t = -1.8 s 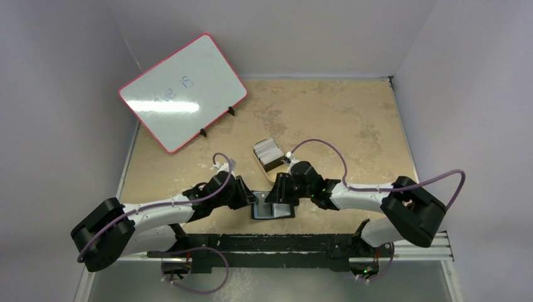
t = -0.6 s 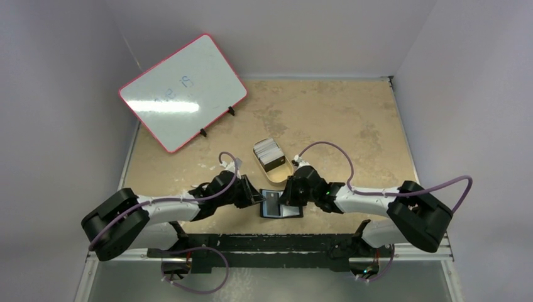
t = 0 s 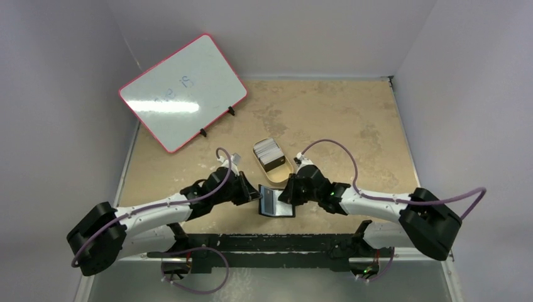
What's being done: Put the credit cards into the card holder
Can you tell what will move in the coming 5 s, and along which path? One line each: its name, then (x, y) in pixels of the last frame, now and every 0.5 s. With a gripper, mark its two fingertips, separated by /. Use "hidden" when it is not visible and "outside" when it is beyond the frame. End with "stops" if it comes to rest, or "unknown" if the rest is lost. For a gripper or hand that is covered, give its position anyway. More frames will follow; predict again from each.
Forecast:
black card holder with clear sleeves: (277, 203) (275, 206) (276, 205) (278, 205) (279, 205) (279, 205) (276, 205) (271, 203) (269, 203) stops
robot's left gripper: (261, 195)/(261, 195) (256, 200)/(259, 200) (263, 196)/(263, 196) (267, 196)/(267, 196) (268, 196)/(268, 196) (268, 196)/(268, 196) (263, 197)/(265, 197) (260, 197)/(261, 197) (256, 196)/(257, 196) (256, 196)/(256, 196) (246, 194)/(252, 193)
robot's right gripper: (279, 198)/(280, 198) (278, 199)/(278, 199) (276, 198)/(276, 198) (275, 198)/(276, 198) (275, 199)/(276, 199) (275, 199)/(276, 199) (275, 199)/(276, 199) (275, 199)/(277, 199) (264, 189)/(271, 188) (269, 196)/(276, 196) (276, 168)/(283, 165)

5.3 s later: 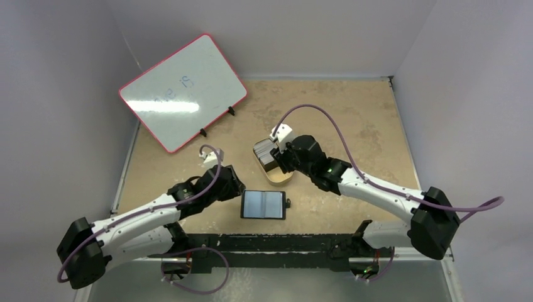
black credit card: (275, 164) hidden hidden hidden hidden hidden hidden hidden hidden (268, 145) (264, 161)
robot's left gripper: (235, 189)/(244, 186) (219, 176)/(234, 172) (213, 175)/(229, 171) (214, 175)/(229, 171) (214, 175)/(229, 171) (215, 176)/(230, 172) (216, 177)/(231, 174) (216, 177)/(232, 174) (217, 178)/(232, 174) (227, 178)/(241, 174) (242, 174)/(253, 171)
robot's right gripper: (276, 157)/(283, 150) (273, 159)/(276, 149) (272, 166)/(272, 155) (272, 162)/(272, 156) (274, 159)/(274, 157) (276, 159)/(276, 159) (276, 158)/(276, 157) (276, 156)/(276, 156) (278, 155)/(278, 155) (273, 145)/(273, 145) (271, 163)/(271, 163)

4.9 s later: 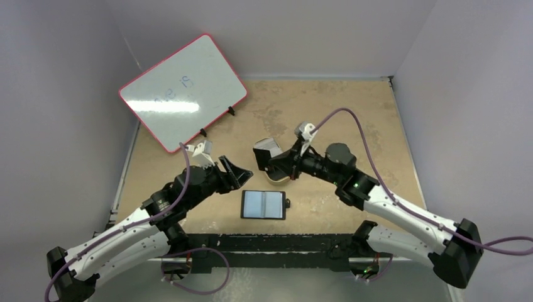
black credit card: (263, 159) (266, 173) (262, 178) (259, 194) (257, 198) (259, 200) stops
robot's left gripper: (240, 175)/(251, 172) (257, 168)/(262, 168) (258, 174)/(259, 174) (253, 193)/(253, 192) (254, 194)/(255, 194) (255, 195)/(256, 195) (256, 196)/(256, 196) stops
robot's right gripper: (270, 159)/(270, 159) (273, 173)/(273, 173) (276, 176)/(278, 175) (278, 187)/(283, 187) (280, 196)/(286, 195) stops

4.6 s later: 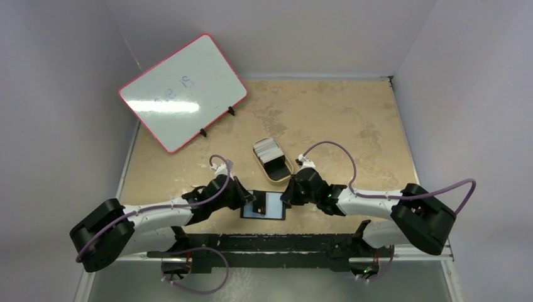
black credit card: (259, 203) (262, 202) (262, 204) (263, 204) (263, 203) (263, 203) (267, 204) (269, 205) (273, 206) stops
robot's left gripper: (254, 197)/(255, 197) (257, 199)/(257, 198) (257, 199)/(258, 199) (260, 200)/(260, 200) (260, 198)/(260, 198) (259, 198)/(259, 198) (260, 200)/(264, 199) (261, 199)/(267, 198) (267, 202)/(273, 201) (269, 202)/(275, 201) (257, 191)/(266, 189)
robot's right gripper: (281, 197)/(282, 197) (281, 197)/(282, 197) (281, 197)/(282, 197) (281, 197)/(282, 197) (283, 197)/(283, 197) (283, 198)/(283, 198) (285, 198)/(287, 198) (285, 201)/(288, 202) (284, 200)/(286, 201) (285, 199)/(289, 199) (285, 170)/(293, 168)

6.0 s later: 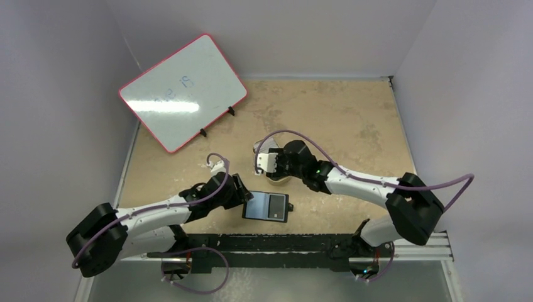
robot's right gripper: (275, 163)/(276, 152) (273, 165)/(272, 154) (274, 159)/(273, 152) (277, 150)/(277, 148) (275, 157)/(275, 150) (274, 159)/(273, 150) (273, 157)/(272, 150) (273, 155)/(273, 151) (274, 152)/(274, 151) (275, 151)/(275, 151) (276, 143)/(276, 143)

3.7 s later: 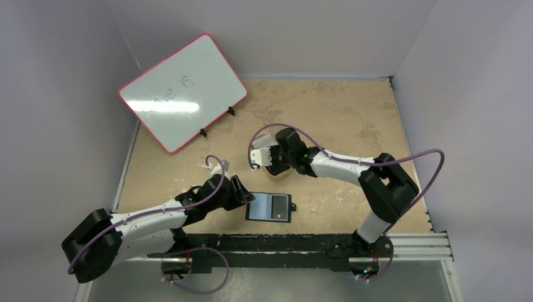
black credit card: hidden hidden hidden (270, 136) (269, 154) (270, 186) (274, 194) (275, 198) (275, 202) stops
robot's right gripper: (273, 153)/(273, 150) (274, 152)/(274, 152) (276, 148)/(276, 148) (275, 136)/(275, 136) (272, 149)/(272, 149) (274, 187)/(274, 187) (277, 193)/(277, 193) (280, 197)/(280, 197) (278, 200)/(278, 200) (277, 203)/(277, 203) (278, 206)/(278, 206)

